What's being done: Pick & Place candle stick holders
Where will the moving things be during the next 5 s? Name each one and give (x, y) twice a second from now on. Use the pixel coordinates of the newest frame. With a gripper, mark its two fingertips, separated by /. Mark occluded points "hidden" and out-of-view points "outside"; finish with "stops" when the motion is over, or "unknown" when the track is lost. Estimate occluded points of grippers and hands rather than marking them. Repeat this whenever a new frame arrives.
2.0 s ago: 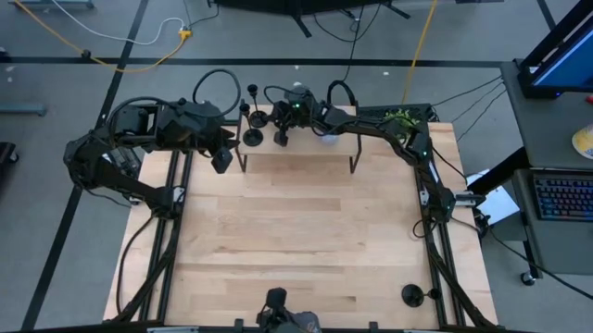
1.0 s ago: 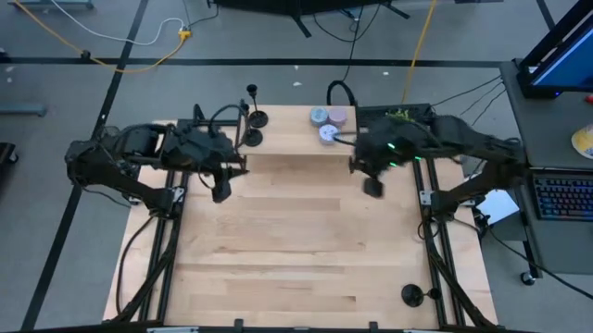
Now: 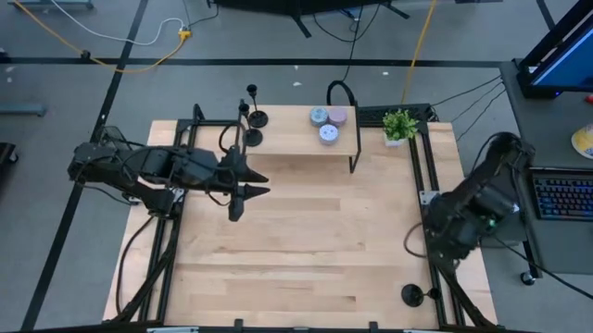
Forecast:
black candlestick holder: (420, 295) (420, 295) (420, 295) (420, 295) (420, 295) (420, 295) (420, 295) (420, 295) (398, 282) (355, 238) (315, 179)
robot's left gripper: (270, 181)/(271, 189) (268, 185)/(269, 193) (268, 187)/(269, 195) (268, 185)/(270, 193) (268, 186)/(269, 194) (268, 186)/(269, 194) (268, 186)/(269, 193) (268, 186)/(269, 193) (267, 187)/(269, 195) (264, 191)/(264, 199) (240, 179)/(240, 187)
robot's right gripper: (457, 257)/(457, 257) (462, 275)/(463, 273) (452, 276)/(457, 267) (445, 298)/(449, 289) (441, 295)/(445, 286) (439, 290)/(443, 281) (435, 292)/(439, 283) (433, 290)/(436, 284) (419, 277)/(420, 276) (373, 236)/(373, 235) (340, 173)/(340, 172)

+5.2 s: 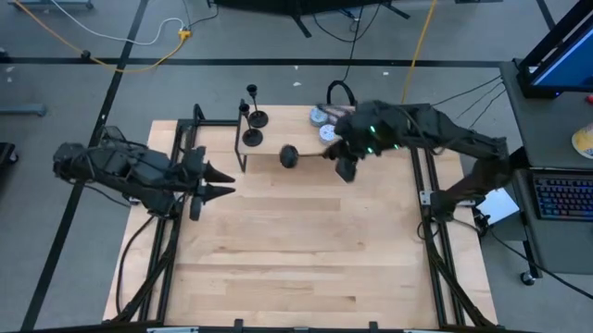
black candlestick holder: (303, 155) (295, 129) (289, 118) (285, 118) (285, 118) (283, 117) (282, 119) (284, 121) (284, 122) (281, 123) (276, 125)
robot's right gripper: (327, 152)/(328, 152) (312, 120)/(313, 119) (304, 110)/(305, 109) (303, 110)/(304, 110) (301, 112)/(302, 112) (300, 112)/(301, 112) (299, 112)/(299, 111) (301, 114)/(301, 114) (301, 114)/(302, 114) (295, 111)/(299, 107) (288, 101)/(291, 96)

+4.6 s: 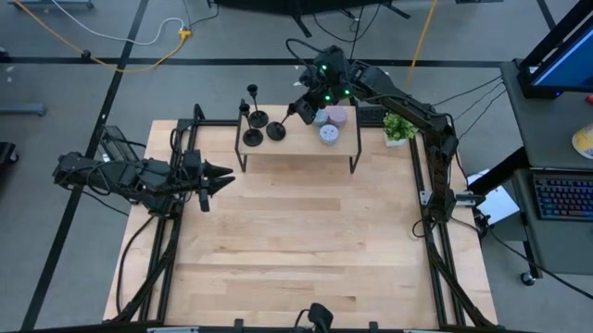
robot's left gripper: (234, 171)/(235, 177) (234, 171)/(235, 177) (233, 172)/(235, 179) (228, 178)/(229, 185) (217, 181)/(217, 188) (213, 183)/(212, 189) (215, 188)/(214, 195) (220, 191)/(218, 199) (226, 200)/(224, 207) (227, 195)/(226, 202) (227, 195)/(226, 202)
robot's right gripper: (293, 108)/(296, 104) (287, 99)/(290, 95) (302, 106)/(304, 104) (302, 124)/(302, 124) (323, 133)/(323, 133) (364, 152)/(364, 151) (376, 173)/(376, 172) (380, 176)/(380, 176) (376, 178)/(377, 178) stops

